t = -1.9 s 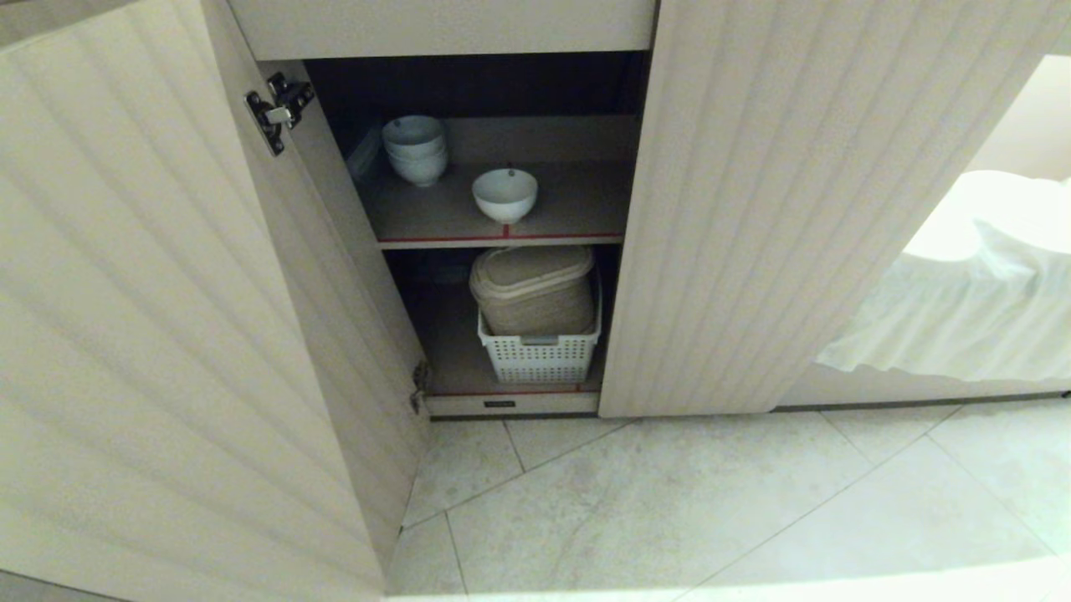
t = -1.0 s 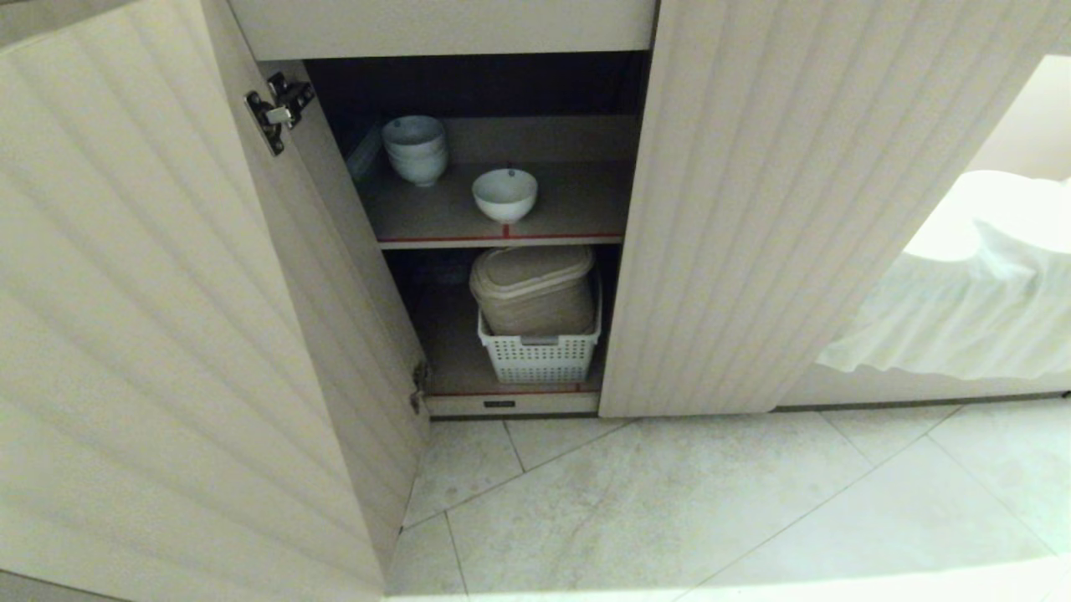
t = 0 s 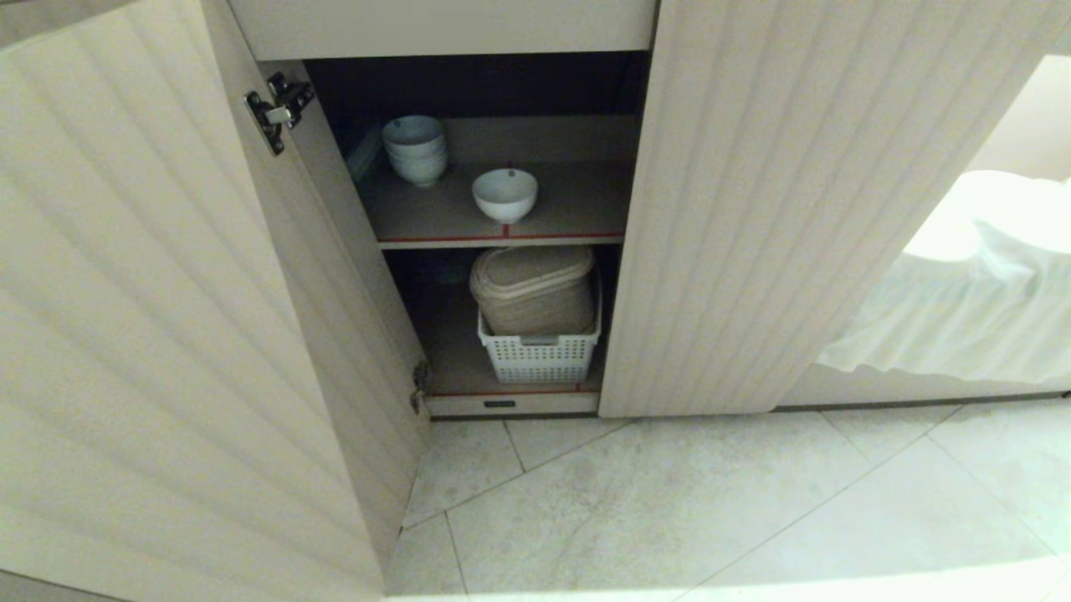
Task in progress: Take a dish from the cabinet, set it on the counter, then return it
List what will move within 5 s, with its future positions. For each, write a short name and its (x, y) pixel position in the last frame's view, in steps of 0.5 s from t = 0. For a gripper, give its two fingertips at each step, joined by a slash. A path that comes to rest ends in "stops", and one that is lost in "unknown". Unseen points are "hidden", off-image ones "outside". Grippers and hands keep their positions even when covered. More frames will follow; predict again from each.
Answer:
white ceramic bowl: (505, 194) (495, 194) (438, 194) (394, 195) (395, 193) (397, 192) (387, 213) (373, 243) (363, 264) (357, 276) (353, 284)

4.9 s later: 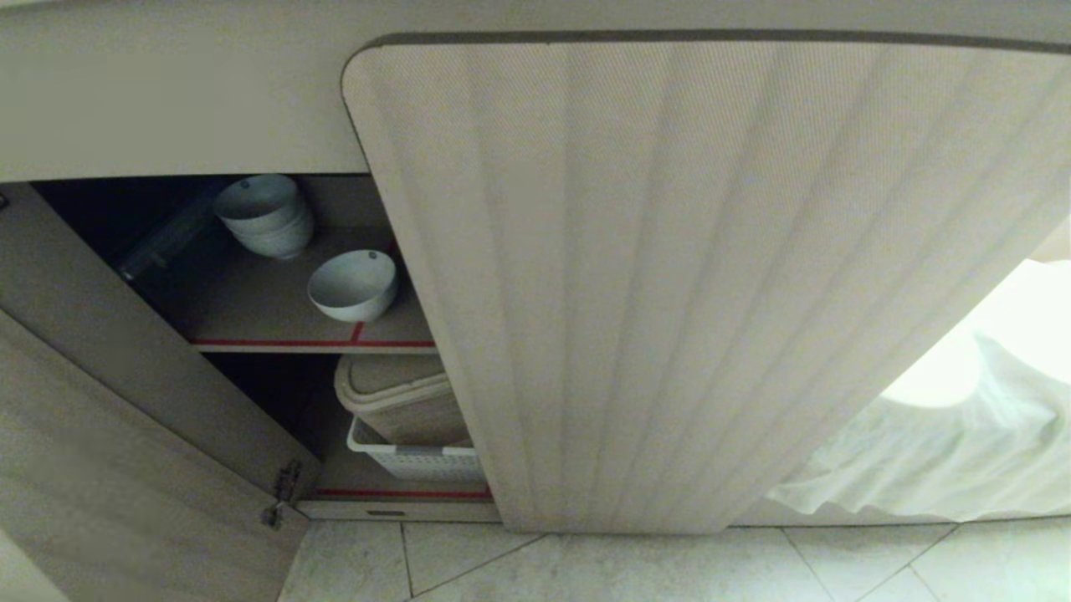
robot's left gripper: outside outside outside (39, 588)/(42, 588) (115, 577)/(118, 575) (161, 542)/(164, 539) (190, 530)/(192, 528) (218, 475)/(220, 473) (236, 447)/(238, 445) (242, 420)/(244, 417) (244, 403)/(246, 401)

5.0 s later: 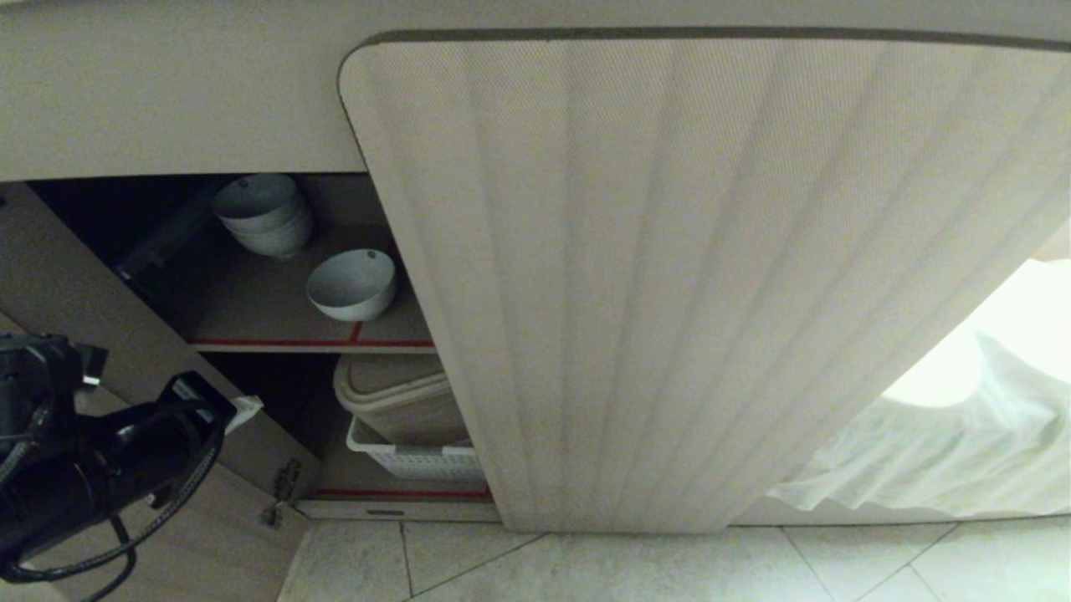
robot's left gripper: (244, 403)/(246, 401) (248, 391)/(250, 389) (254, 389)/(255, 386) (252, 387)/(254, 385) (244, 402)/(245, 400) (230, 409)/(248, 382) (215, 419)/(252, 363) (213, 420)/(257, 353) (228, 414)/(274, 346) (242, 395)/(288, 327) (252, 393)/(298, 327)

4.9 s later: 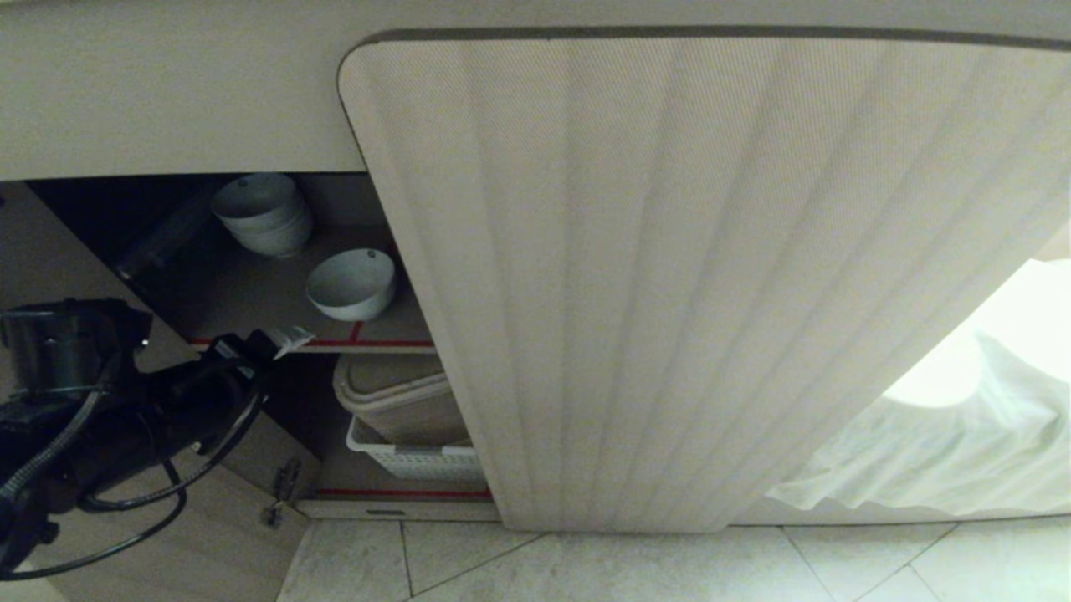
robot's left gripper: (251, 395)/(297, 329) (259, 384)/(304, 320) (263, 378)/(308, 315) (266, 376)/(311, 314) (265, 376)/(311, 314) (270, 372)/(315, 311) (277, 371)/(322, 311) (283, 356)/(327, 297) stops

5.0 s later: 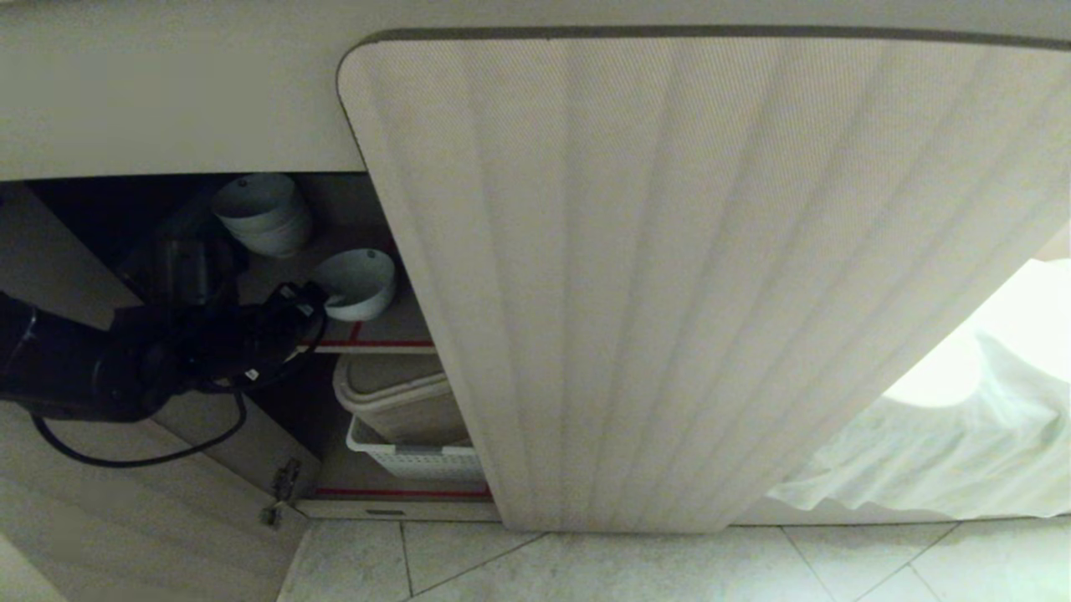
white ceramic bowl: (353, 284) (353, 284) (352, 284) (348, 281) (346, 281) (345, 299) (342, 319) (340, 338) (336, 379) (322, 449) (308, 520)
robot's left gripper: (282, 349)/(328, 292) (286, 351)/(331, 293) (292, 337)/(324, 297) (307, 307)/(309, 305) (307, 307)/(309, 305) (304, 327)/(306, 325) (300, 353)/(302, 351) (293, 359)/(295, 357) (295, 389)/(297, 387) (281, 445)/(284, 443) (255, 519)/(258, 517)

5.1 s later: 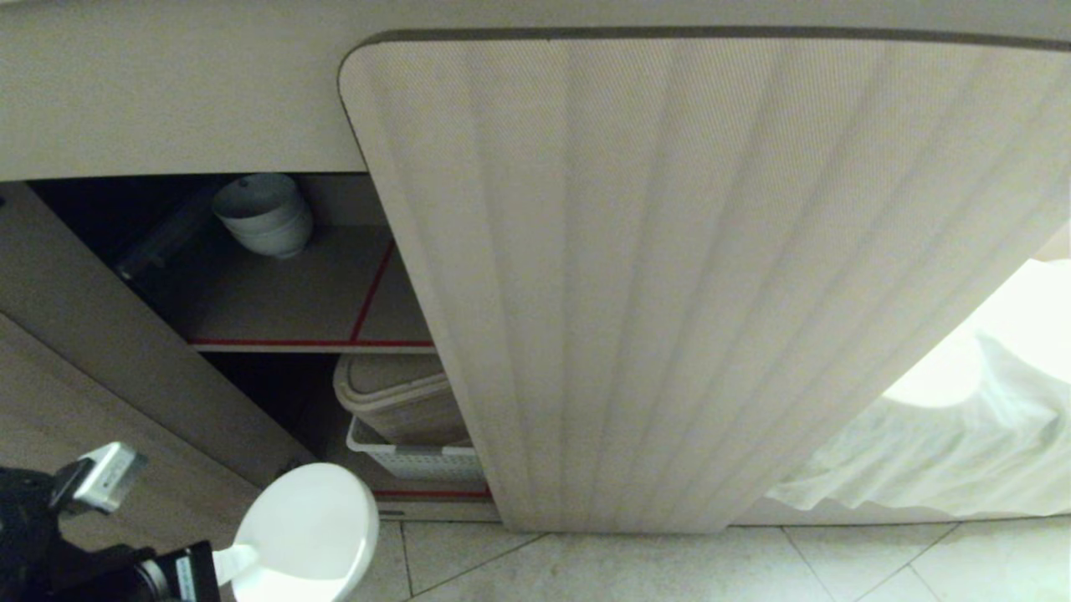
white ceramic bowl: (305, 538) (264, 600) (256, 600) (256, 600) (257, 600) (258, 600) stops
robot's left gripper: (243, 539)/(246, 538) outside outside outside outside outside outside outside stops

